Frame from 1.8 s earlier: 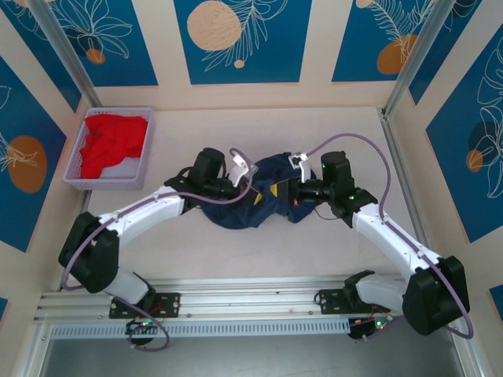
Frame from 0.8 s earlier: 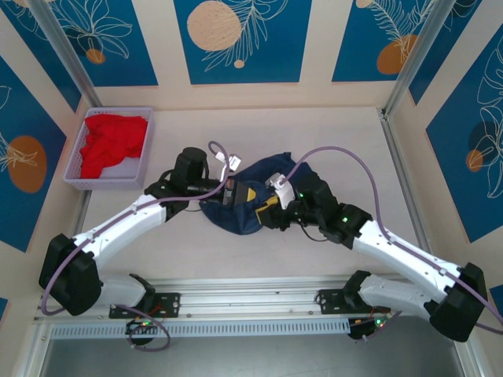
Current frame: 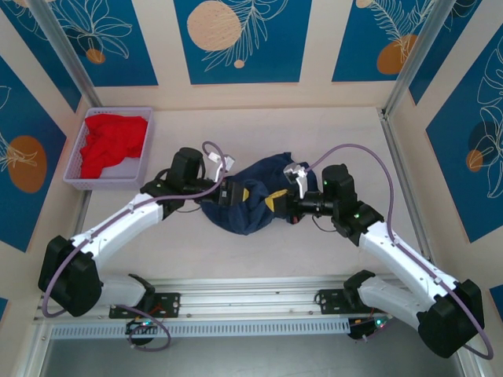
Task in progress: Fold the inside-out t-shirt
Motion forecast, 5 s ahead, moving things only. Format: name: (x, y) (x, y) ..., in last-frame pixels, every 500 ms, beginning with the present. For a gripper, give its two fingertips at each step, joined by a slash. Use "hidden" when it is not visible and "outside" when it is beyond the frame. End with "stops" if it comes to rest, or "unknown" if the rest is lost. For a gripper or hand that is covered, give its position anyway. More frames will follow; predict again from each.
robot's left gripper: (242, 193)/(247, 194) (236, 192)/(244, 199) (248, 204)/(256, 211) (256, 202)/(256, 202) (254, 190)/(254, 190) (252, 191)/(252, 191) (253, 190)/(253, 190) (238, 181)/(239, 181) (226, 192)/(237, 195) (250, 197)/(250, 197) (243, 184)/(243, 184)
robot's right gripper: (267, 200)/(267, 200) (266, 198)/(266, 198) (266, 198)/(266, 198) (270, 198)/(270, 197) (276, 192)/(284, 187) (253, 213)/(258, 205) (254, 202)/(259, 198) (262, 199)/(262, 198) (263, 193)/(263, 193) (266, 193)/(266, 193) (273, 194)/(280, 190)

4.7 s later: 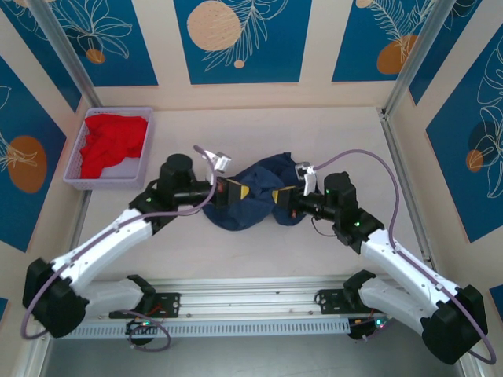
robot's left gripper: (247, 189)/(247, 189) (240, 182)/(240, 182) (241, 184)/(241, 184) (237, 181)/(237, 181) (224, 170)/(232, 173) (219, 182)/(229, 188) (237, 191)/(249, 197) (255, 184)/(255, 184) (241, 183)/(241, 183) (237, 183)/(237, 183) (237, 186)/(237, 186)
robot's right gripper: (274, 192)/(275, 192) (273, 198)/(283, 190) (259, 192)/(268, 183) (263, 187)/(263, 186) (257, 179)/(257, 178) (255, 175)/(255, 175) (256, 176)/(257, 175) (264, 176)/(264, 175) (278, 179)/(279, 178) (267, 190)/(275, 180) (248, 192)/(255, 177)

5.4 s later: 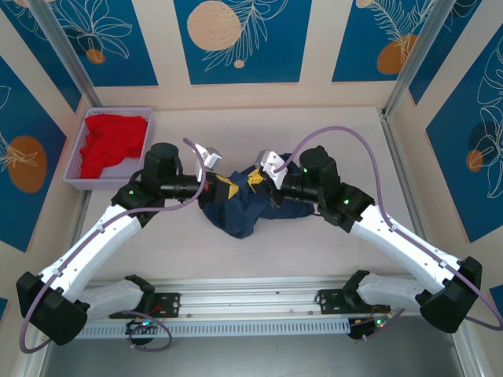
robot's left gripper: (237, 187)/(237, 187) (223, 178)/(228, 182) (226, 188)/(235, 196) (242, 196)/(242, 197) (243, 195)/(243, 195) (243, 195)/(244, 195) (226, 189)/(231, 193) (199, 190)/(216, 196) (219, 185)/(237, 195) (232, 183)/(233, 183) (227, 193)/(227, 193)
robot's right gripper: (248, 179)/(249, 178) (243, 171)/(243, 171) (244, 167)/(244, 166) (270, 168)/(270, 168) (273, 187)/(281, 181) (256, 198)/(261, 194) (251, 196)/(251, 196) (246, 196)/(246, 196) (244, 198)/(244, 198) (249, 199)/(250, 199) (264, 187)/(265, 187)

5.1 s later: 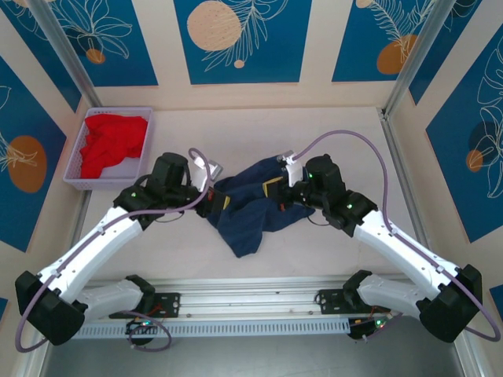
robot's left gripper: (227, 199)/(228, 199) (223, 205)/(231, 210) (232, 217)/(245, 229) (232, 218)/(245, 225) (241, 215)/(251, 216) (248, 216)/(248, 216) (261, 259)/(261, 259) (251, 253)/(260, 255) (222, 219)/(235, 220) (193, 202)/(211, 198) (204, 199)/(217, 195)
robot's right gripper: (265, 185)/(266, 185) (261, 188)/(261, 188) (254, 177)/(254, 177) (260, 174)/(260, 174) (262, 174)/(263, 174) (271, 178)/(272, 178) (299, 232)/(301, 232) (296, 227)/(307, 228) (291, 244)/(301, 244) (274, 204)/(291, 204) (245, 173)/(262, 171)

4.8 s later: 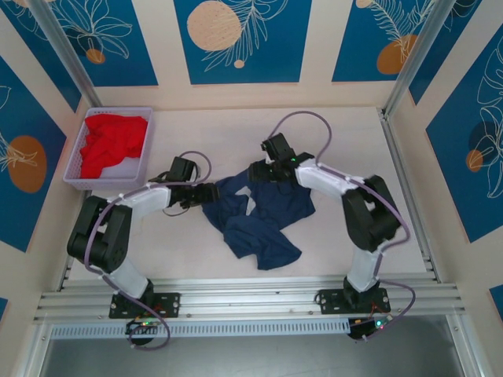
navy blue t-shirt: (260, 210) (260, 210) (251, 168) (253, 165) (264, 199) (264, 195) (264, 189) (266, 194) (266, 195) stops
robot's left gripper: (198, 200)/(215, 195) (211, 202)/(216, 200) (211, 156)/(212, 156) (222, 202)/(230, 205) (225, 221)/(237, 224) (243, 230)/(248, 232) (237, 194)/(237, 194) (236, 203)/(236, 203) (236, 208)/(236, 208) (217, 211)/(221, 212) (232, 201)/(247, 212)
robot's right gripper: (253, 174)/(271, 173) (246, 177)/(253, 176) (260, 133)/(261, 133) (289, 180)/(298, 178) (272, 210)/(285, 208) (273, 209)/(274, 209) (295, 173)/(296, 173) (298, 193)/(307, 192) (264, 209)/(278, 203) (265, 200)/(265, 200) (262, 200)/(263, 200)

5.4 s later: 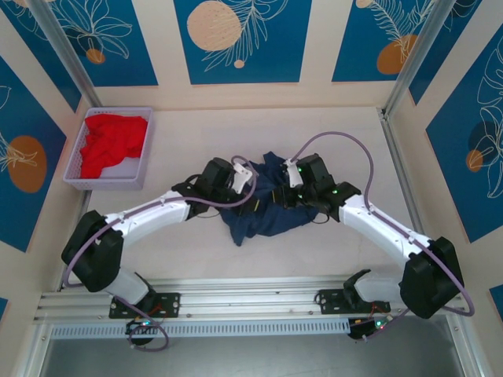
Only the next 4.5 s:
robot's left gripper: (257, 203)/(257, 203) (259, 197)/(260, 197) (258, 196)/(258, 196) (236, 196)/(236, 196) (221, 200)/(233, 206) (244, 217)/(252, 223) (238, 202)/(238, 202) (232, 199)/(232, 199) (231, 199)/(231, 199) (224, 203)/(224, 203)
robot's right gripper: (275, 195)/(280, 194) (276, 215)/(286, 213) (266, 219)/(271, 219) (266, 206)/(266, 206) (265, 205)/(265, 204) (267, 204)/(267, 204) (280, 212)/(286, 211) (270, 203)/(280, 197) (258, 212)/(269, 202) (256, 198)/(256, 198)

